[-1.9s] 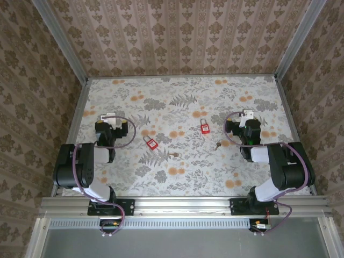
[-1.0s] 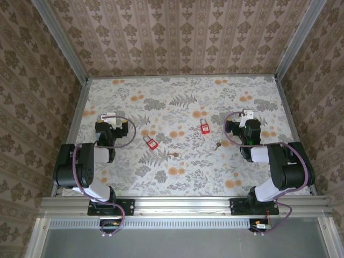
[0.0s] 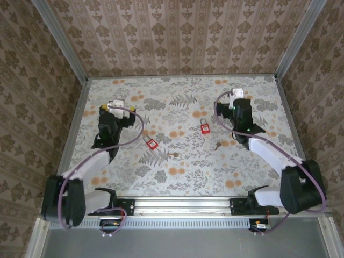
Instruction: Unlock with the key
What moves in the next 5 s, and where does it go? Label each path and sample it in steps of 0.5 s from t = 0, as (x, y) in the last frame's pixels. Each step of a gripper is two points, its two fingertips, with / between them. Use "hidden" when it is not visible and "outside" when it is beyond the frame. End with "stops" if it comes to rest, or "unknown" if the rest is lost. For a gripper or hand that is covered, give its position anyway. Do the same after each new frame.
small brass key: (174, 155) (174, 155) (174, 155) (174, 155) (174, 155) (174, 155) (174, 155) (174, 155) (175, 150) (175, 137) (177, 132)
robot's left gripper: (109, 106)/(130, 108) (106, 127)/(120, 119) (130, 134)/(142, 129) (138, 135)/(150, 133) (139, 136)/(151, 133) (139, 134)/(152, 131) (140, 131)/(153, 128) (141, 129)/(154, 126) (145, 131)/(158, 130) (155, 138)/(167, 143) (168, 138)/(176, 148)
robot's right gripper: (220, 102)/(240, 100) (215, 116)/(227, 118) (186, 150)/(192, 150) (179, 151)/(184, 152) (178, 154)/(183, 155) (176, 154)/(181, 155) (177, 154)/(179, 154) (178, 153)/(178, 154) (177, 150)/(177, 150) (177, 136)/(177, 136) (179, 130)/(179, 130)

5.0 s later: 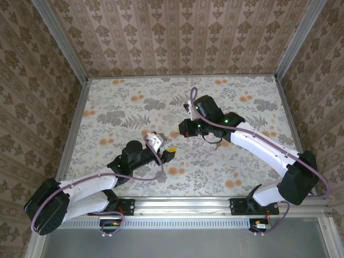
small brass key: (177, 132) (176, 133) (176, 134) (177, 134) (179, 131) (181, 131) (182, 133) (182, 132) (183, 131) (184, 133) (185, 135)
robot's left gripper: (168, 139)/(176, 148) (176, 139)/(182, 148) (178, 138)/(181, 142) (178, 140)/(179, 140) (178, 135)/(178, 135) (183, 136)/(183, 137) (185, 139)/(185, 139) stops
robot's right gripper: (179, 130)/(179, 130) (179, 130)/(179, 130) (178, 132)/(179, 132) (178, 132)/(179, 132) (187, 126)/(194, 124) (185, 127)/(191, 123) (180, 133)/(184, 129) (180, 132)/(182, 131) (180, 131)/(181, 130) (180, 130)/(182, 128) (181, 128)/(183, 126)

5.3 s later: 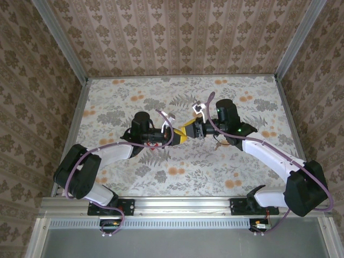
small brass key: (185, 136) (186, 136) (185, 136) (185, 134) (188, 129) (192, 128) (192, 127) (189, 126) (186, 128) stops
robot's left gripper: (186, 138)/(186, 138) (186, 138)/(186, 138) (186, 138)/(186, 138) (185, 135)/(186, 139) (162, 125)/(171, 131) (141, 135)/(153, 135) (165, 127)/(173, 130) (178, 125)/(188, 134) (179, 124)/(188, 131) (179, 124)/(186, 131) (178, 124)/(185, 131)
robot's right gripper: (181, 129)/(183, 127) (182, 129)/(184, 127) (182, 130)/(183, 129) (182, 128)/(183, 128) (188, 121)/(188, 121) (194, 123)/(194, 123) (195, 121)/(196, 121) (191, 120)/(192, 120) (188, 122)/(189, 122) stops

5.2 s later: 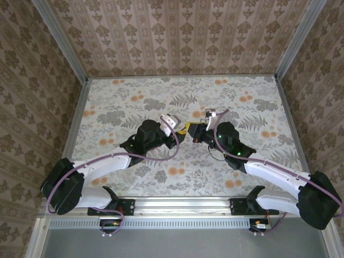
small brass key: (184, 128) (189, 128) (193, 128) (196, 128) (198, 129) (199, 131) (205, 131) stops
red padlock: hidden hidden hidden (152, 143) (156, 146) (156, 149) (157, 149) (159, 152) hidden hidden (157, 132)
robot's left gripper: (178, 124)/(185, 131) (167, 122)/(178, 131) (142, 125)/(155, 125) (150, 132)/(162, 133) (152, 142)/(164, 144) (151, 143)/(163, 146) (155, 144)/(164, 150) (158, 148)/(164, 152) (162, 145)/(162, 145) (154, 130)/(163, 135) (152, 125)/(163, 131)
robot's right gripper: (187, 124)/(187, 124) (193, 118)/(193, 118) (197, 119)/(198, 119) (199, 122)/(200, 122) (202, 123)/(202, 123) (203, 124)/(203, 124) (208, 124)/(209, 124) (210, 124)/(211, 124) stops

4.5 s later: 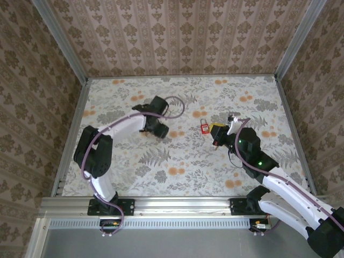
red padlock: hidden (157, 132) (160, 141) (159, 150) (159, 151) (158, 148) stops
robot's left gripper: (154, 129)/(163, 134) (152, 125)/(163, 131) (157, 133)/(167, 138) (153, 145)/(165, 150) (154, 143)/(166, 154) (156, 139)/(166, 146) (155, 142)/(165, 148) (156, 142)/(166, 148) (157, 144)/(165, 150) (159, 146)/(163, 149) (158, 145)/(163, 148)

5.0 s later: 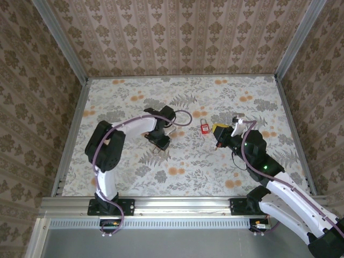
small brass key: (211, 130) (210, 127) (194, 124) (184, 127) (182, 128) (179, 128) (177, 128) (176, 128) hidden hidden hidden
red padlock: (159, 147) hidden (175, 137) (177, 137) (176, 137) (175, 137) (173, 137) (171, 136) stops
robot's left gripper: (158, 145)/(163, 148) (161, 135)/(166, 139) (172, 134)/(177, 140) (177, 131)/(182, 137) (176, 131)/(181, 137) (174, 130)/(179, 136) (172, 132)/(177, 138) (170, 130)/(175, 136) (168, 133)/(173, 138) stops
robot's right gripper: (214, 125)/(215, 125) (214, 121)/(214, 121) (198, 116)/(199, 116) (186, 122)/(186, 121) (184, 122)/(185, 121) (182, 121)/(182, 121) (179, 124)/(180, 124) (178, 122)/(178, 122) (174, 126)/(174, 126) (173, 127)/(173, 127) (173, 129)/(173, 129)

